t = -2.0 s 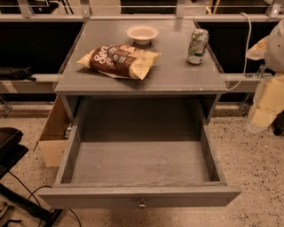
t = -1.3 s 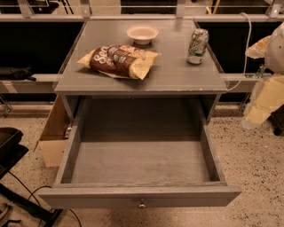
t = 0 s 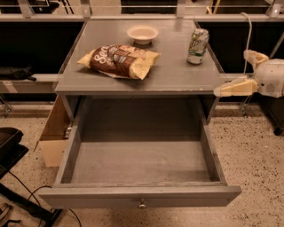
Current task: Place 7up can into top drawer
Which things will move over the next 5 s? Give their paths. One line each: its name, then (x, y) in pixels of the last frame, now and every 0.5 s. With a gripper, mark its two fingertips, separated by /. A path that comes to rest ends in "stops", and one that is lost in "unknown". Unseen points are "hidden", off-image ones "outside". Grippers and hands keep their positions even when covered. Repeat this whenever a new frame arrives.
green and silver 7up can: (197, 47) (197, 47) (197, 47) (197, 47) (197, 47) (197, 46) (194, 46) (197, 43) (208, 35) (218, 28) (226, 27)
robot gripper: (216, 92)/(245, 54) (212, 85)/(241, 49) (201, 68)/(229, 40) (196, 54)/(225, 33) (191, 49)/(220, 32) (187, 46)/(212, 32) (184, 42)/(198, 32) (187, 39)/(202, 29) (197, 31)/(213, 20) (206, 23)/(224, 10) (213, 24)/(234, 7)

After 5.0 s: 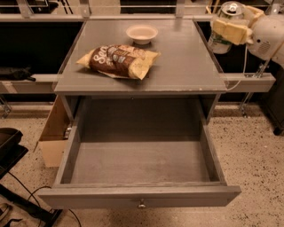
green and silver 7up can: (226, 27) (204, 63) (197, 76) (191, 82) (175, 98) (155, 118) (143, 131) (136, 137) (129, 141) (129, 143) (129, 146)
robot gripper: (213, 24)/(234, 7) (192, 61)/(212, 44) (186, 74)/(205, 57) (180, 81)/(197, 64) (165, 97)/(178, 80) (145, 119)/(153, 101) (133, 134)/(140, 115) (126, 141)/(133, 121) (119, 145)/(126, 125) (119, 148)/(125, 128) (119, 150)/(125, 130)

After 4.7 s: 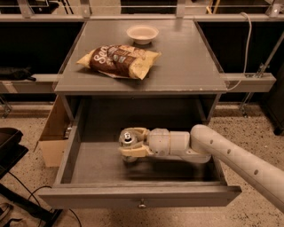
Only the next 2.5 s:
robot gripper: (119, 150)/(125, 130) (119, 150)/(125, 130) (122, 159)/(128, 125) (124, 168)/(131, 121) (128, 165)/(132, 116) (132, 162)/(134, 111)

